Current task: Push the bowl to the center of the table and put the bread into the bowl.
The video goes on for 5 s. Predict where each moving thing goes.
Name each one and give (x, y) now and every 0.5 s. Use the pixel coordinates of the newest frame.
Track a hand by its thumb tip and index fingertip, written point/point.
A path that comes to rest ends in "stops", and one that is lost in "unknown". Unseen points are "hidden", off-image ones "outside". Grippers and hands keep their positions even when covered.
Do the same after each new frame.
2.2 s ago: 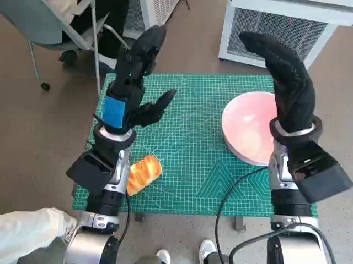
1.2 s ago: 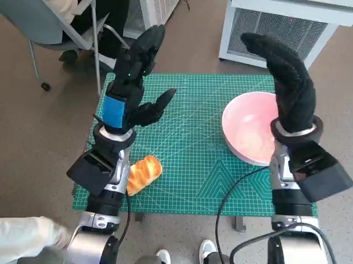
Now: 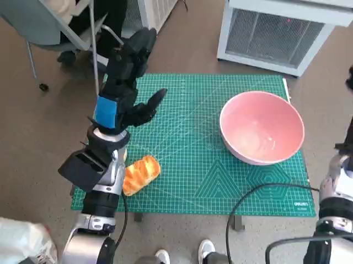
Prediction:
pink bowl: (264, 128) (259, 128) (254, 129) (246, 129) (231, 128) (214, 127) (207, 127) stops
hand on the left: (166, 90)/(154, 30) (163, 90)/(151, 31) (161, 91)/(148, 32) (158, 92)/(144, 33) (151, 94)/(135, 37) (144, 96)/(124, 40) (138, 100)/(117, 45) (130, 111)/(110, 58) (127, 138)/(120, 91) (125, 168)/(135, 128) (133, 183)/(144, 143)
hand on the right: (352, 99)/(347, 82) (339, 97)/(328, 87) (326, 95)/(309, 91) (312, 93)/(290, 93) (293, 86)/(271, 88) (273, 80)/(252, 83) (267, 76)/(245, 79) (280, 50)/(253, 47) (276, 59)/(245, 45) (266, 78)/(232, 53) (264, 81)/(230, 57)

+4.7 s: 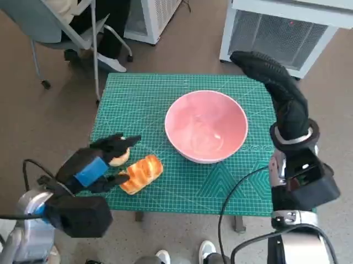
oblong golden bread: (139, 175) (139, 175) (139, 175) (139, 175) (139, 175) (138, 174) (137, 170) (140, 142) (168, 104) (195, 96) (206, 110)
hand on the left: (129, 177)/(140, 137) (136, 187)/(147, 147) (147, 189)/(154, 149) (151, 187)/(155, 149) (155, 185)/(156, 149) (153, 183)/(157, 154) (151, 179)/(157, 152) (155, 153)/(161, 122) (183, 118)/(196, 83) (206, 111)/(225, 80) (213, 123)/(234, 98)
hand on the right: (265, 80)/(231, 56) (264, 82)/(230, 58) (263, 84)/(229, 61) (263, 85)/(229, 62) (262, 86)/(228, 63) (262, 86)/(228, 63) (261, 86)/(228, 63) (264, 85)/(231, 62) (268, 85)/(235, 62) (269, 86)/(237, 63) (271, 88)/(239, 65)

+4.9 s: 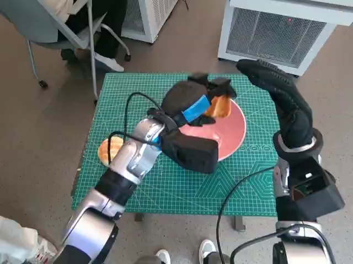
oblong golden bread: (207, 106) (202, 127) (204, 128) (206, 130) stops
round bread bun: (114, 151) (114, 151) (114, 151) (114, 151) (114, 151) (114, 151) (114, 151) (113, 152) (112, 142) (128, 116) (167, 102)
hand on the left: (215, 120)/(236, 95) (208, 131)/(226, 108) (172, 131)/(187, 98) (135, 130)/(149, 88) (109, 138)/(122, 92) (111, 154)/(123, 114) (115, 163)/(127, 128) (116, 164)/(128, 136) (117, 154)/(128, 131) (133, 130)/(143, 104) (169, 117)/(183, 90)

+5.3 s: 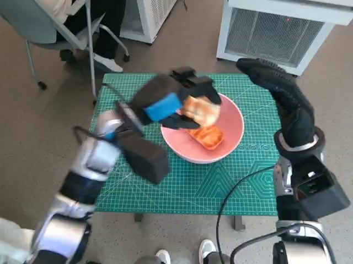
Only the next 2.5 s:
round bread bun: (201, 111) (195, 129) (189, 137) stops
hand on the left: (199, 125)/(220, 102) (192, 138)/(218, 119) (198, 131)/(220, 91) (200, 105)/(202, 43) (188, 102)/(180, 36) (182, 95)/(175, 30)
hand on the right: (270, 87)/(238, 64) (276, 86)/(244, 62) (282, 84)/(250, 60) (287, 76)/(257, 50) (286, 65)/(257, 35) (282, 60)/(253, 30)

